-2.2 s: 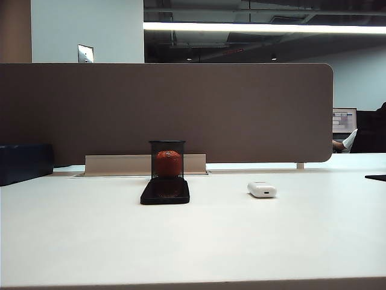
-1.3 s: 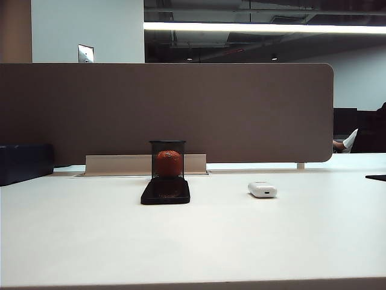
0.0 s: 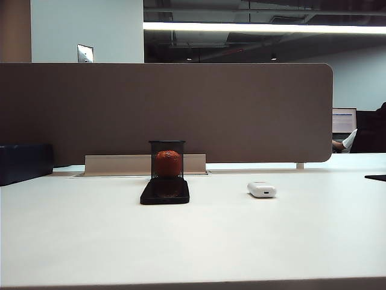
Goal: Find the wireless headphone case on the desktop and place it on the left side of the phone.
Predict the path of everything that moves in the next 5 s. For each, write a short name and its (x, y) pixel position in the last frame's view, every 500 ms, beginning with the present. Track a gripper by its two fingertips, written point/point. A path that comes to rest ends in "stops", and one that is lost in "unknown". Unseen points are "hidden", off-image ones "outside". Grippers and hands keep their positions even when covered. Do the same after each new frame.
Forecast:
robot's right gripper: outside outside (292, 16)/(298, 21) (278, 78)/(301, 86) (256, 113)/(290, 116) (246, 142)/(289, 140) (240, 164)/(282, 162) (238, 179)/(280, 177) (241, 182)/(283, 179) (235, 177)/(277, 180) (238, 192)/(281, 194)

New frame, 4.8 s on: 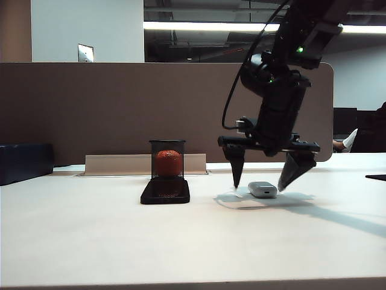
white wireless headphone case: (262, 190) (262, 190) (262, 190) (263, 190) (263, 188) (257, 165) (230, 148) (183, 138) (141, 125) (133, 123) (121, 148)
robot's right gripper: (236, 187)/(279, 189) (242, 193)/(282, 194) (250, 194)/(276, 195) (253, 194)/(274, 194) (255, 194)/(276, 194) (248, 169)/(269, 169) (221, 150)/(241, 152) (176, 142)/(198, 144) (130, 123)/(150, 128) (123, 122)/(142, 128) (110, 146)/(129, 151)

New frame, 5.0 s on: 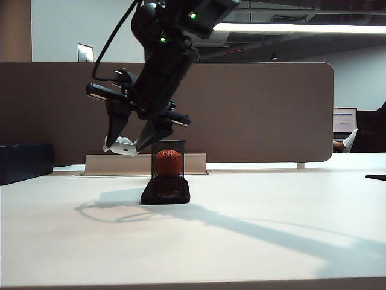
white wireless headphone case: (121, 146) (121, 173) (127, 185) (122, 184) (121, 186) (118, 191) (116, 193) stops
robot's right gripper: (111, 146)/(129, 150) (111, 175)/(130, 177) (117, 185)/(138, 188) (110, 185)/(132, 189) (110, 185)/(131, 189) (104, 190)/(131, 195) (100, 160)/(129, 167) (165, 111)/(176, 114) (236, 65)/(236, 65) (313, 14)/(314, 14) outside

